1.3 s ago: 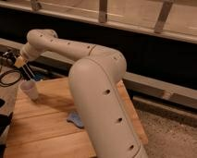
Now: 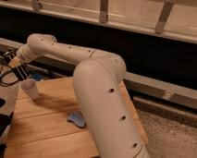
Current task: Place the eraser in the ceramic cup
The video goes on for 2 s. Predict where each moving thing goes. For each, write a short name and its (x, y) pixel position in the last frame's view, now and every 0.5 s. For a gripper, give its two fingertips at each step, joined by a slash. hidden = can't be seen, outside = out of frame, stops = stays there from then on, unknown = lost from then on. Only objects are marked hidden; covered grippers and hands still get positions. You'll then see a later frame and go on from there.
black eraser with white stripes: (16, 66) (20, 73) (22, 77) (23, 77) (24, 78)
robot's right gripper: (14, 64)/(17, 61) (17, 70)/(21, 67) (19, 72)/(22, 69) (19, 73)/(22, 70) (19, 75)/(25, 69)

